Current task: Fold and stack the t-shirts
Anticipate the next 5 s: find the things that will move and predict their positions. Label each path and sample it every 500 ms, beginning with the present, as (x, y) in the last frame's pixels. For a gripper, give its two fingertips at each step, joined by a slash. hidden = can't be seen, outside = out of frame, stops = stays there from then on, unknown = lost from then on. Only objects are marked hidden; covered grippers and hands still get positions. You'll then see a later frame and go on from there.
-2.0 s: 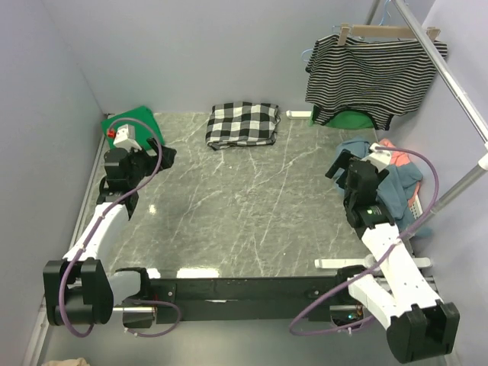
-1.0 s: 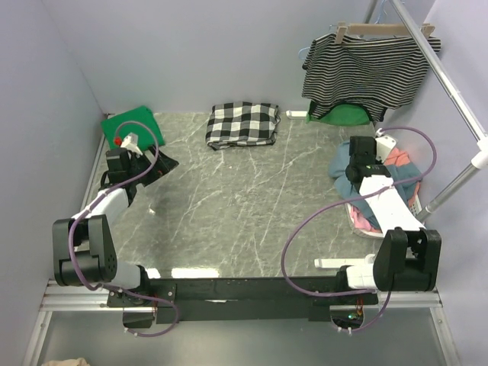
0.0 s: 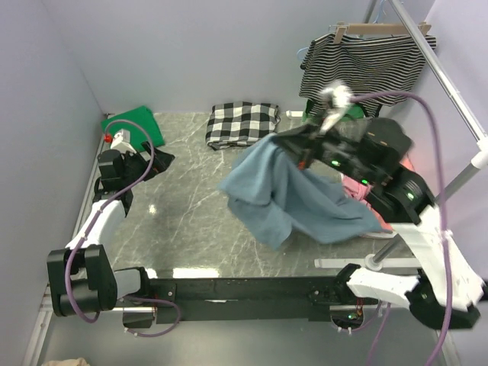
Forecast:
blue t-shirt: (288, 195) (222, 191) (232, 187) (250, 183) (258, 192) (263, 198) (253, 194) (236, 188) (238, 192) (199, 206) (197, 207)
robot's left gripper: (156, 165)/(172, 156) (149, 167)/(166, 157) (147, 168)/(165, 158) (166, 175)/(181, 167) (204, 186)/(218, 179) (222, 181)/(223, 181) (189, 148)/(189, 148) (144, 146)/(144, 146) (141, 161)/(142, 161) (123, 161)/(123, 161) (123, 159)/(125, 158)
robot's right gripper: (269, 137)/(269, 137) (213, 131)/(213, 131) (248, 135)/(248, 135) (290, 141)/(290, 141) (309, 169)/(309, 169) (306, 168)/(306, 168) (312, 169)/(312, 169) (320, 170)/(320, 170) (328, 172)/(328, 172) (330, 173)/(353, 182) (298, 168)/(324, 169)

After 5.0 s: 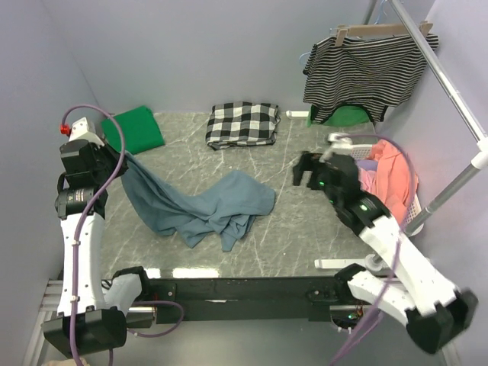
blue t-shirt: (197, 207) (197, 207) (197, 207) (200, 203) (207, 195) (217, 193) (294, 219) (322, 233) (314, 229) stops
robot's left gripper: (123, 159)/(125, 158) (127, 159)/(128, 158) (127, 159)/(128, 159) (127, 160)/(128, 159) (122, 156)/(123, 156) (105, 140)/(107, 140) (101, 139)/(105, 138) (147, 159)/(162, 153) (220, 175)/(233, 177) (255, 218)/(266, 226) (280, 246)/(289, 258)
robot's right gripper: (293, 168)/(320, 169) (226, 186)/(251, 176) (215, 217)/(235, 204) (242, 204)/(242, 204) (286, 175)/(286, 175) (303, 182)/(303, 182) (357, 157)/(357, 157) (330, 165)/(330, 165) (295, 155)/(295, 155) (303, 148)/(303, 148) (307, 151)/(308, 151)

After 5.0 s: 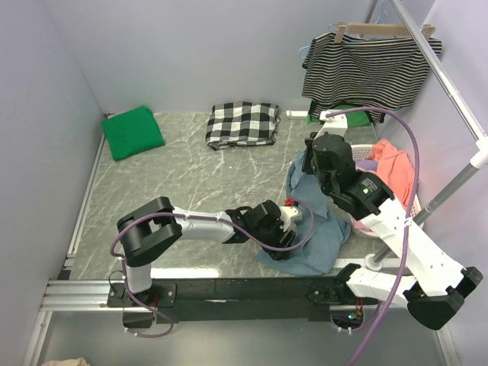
blue t-shirt: (312, 226) (308, 224) (242, 184) (242, 199) (232, 201) (232, 201) (232, 201) (232, 201) (232, 201) (232, 201) (228, 191)
robot's left gripper: (279, 246)/(289, 257) (280, 242)/(280, 242) (192, 188)/(192, 188) (155, 204)/(155, 204) (147, 193)/(173, 178) (185, 174)/(205, 167) (202, 177)/(218, 172) (215, 186)/(216, 186) (213, 185)/(213, 185) (211, 185)/(211, 185) (190, 167)/(190, 167)
robot's right gripper: (307, 151)/(308, 151) (308, 152)/(309, 152) (302, 153)/(303, 153) (297, 145)/(298, 145) (280, 125)/(300, 126) (275, 170)/(293, 170) (272, 171)/(290, 171) (269, 174)/(287, 174) (262, 174)/(281, 172) (275, 179)/(277, 179) (286, 157)/(286, 157)

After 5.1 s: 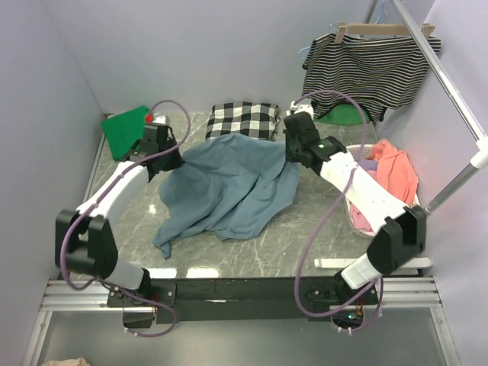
blue t-shirt: (226, 188) (229, 193) (241, 208) (260, 231) (237, 230) (234, 218) (236, 198) (236, 197) (236, 197) (234, 203) (228, 221)
robot's left gripper: (182, 162)/(182, 162) (154, 160)/(154, 160) (137, 173)/(137, 173) (130, 177)/(130, 177) (165, 172)/(165, 172) (179, 156)/(179, 156) (162, 148)/(176, 143) (170, 148)/(189, 142) (195, 180)/(211, 173) (180, 183)/(197, 174) (169, 205)/(187, 195)
robot's right gripper: (294, 153)/(294, 153) (330, 155)/(330, 155) (368, 162)/(368, 162) (370, 166)/(371, 165) (285, 153)/(285, 152) (290, 136)/(290, 136) (281, 125)/(295, 126) (282, 139)/(301, 141) (256, 181)/(272, 180) (261, 201)/(278, 201) (263, 231)/(283, 230)

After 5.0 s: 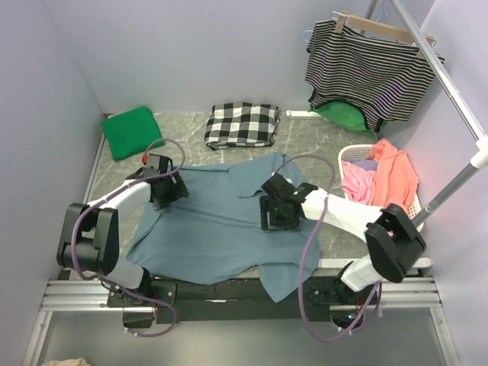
robot's left gripper: (168, 205)/(186, 195) (149, 179)/(169, 166) (145, 196)/(160, 180) (149, 191)/(154, 184) (146, 181)/(147, 180) (143, 174)/(144, 173) (141, 171)/(142, 170) (129, 148)/(131, 146) (137, 165)/(138, 164) (137, 169)/(138, 167) (135, 194)/(137, 193)
robot's right gripper: (264, 228)/(285, 228) (281, 163)/(299, 169) (276, 161)/(292, 167) (277, 163)/(289, 168) (275, 173)/(286, 177) (273, 173)/(282, 177) (277, 173)/(277, 173) (292, 153)/(292, 153) (288, 161)/(288, 161) (284, 183)/(284, 183) (296, 195)/(296, 195)

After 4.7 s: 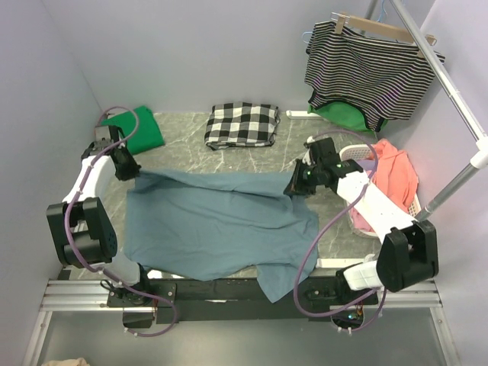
blue t-shirt: (222, 226) (223, 230) (223, 230) (223, 230) (224, 224) (224, 218) (224, 213) stops
robot's left gripper: (136, 176)/(138, 175) (133, 199)/(139, 196) (127, 193)/(146, 181) (163, 189)/(180, 180) (162, 195)/(180, 187) (173, 169)/(190, 162) (155, 171)/(175, 157) (142, 184)/(157, 166) (136, 185)/(150, 166) (136, 178)/(146, 164) (138, 167)/(138, 167)
robot's right gripper: (285, 192)/(285, 192) (296, 198)/(296, 198) (292, 183)/(305, 186) (275, 183)/(283, 185) (280, 187)/(287, 190) (284, 177)/(292, 182) (258, 169)/(267, 170) (254, 172)/(263, 173) (249, 180)/(258, 181) (248, 189)/(256, 189) (252, 197)/(260, 198)

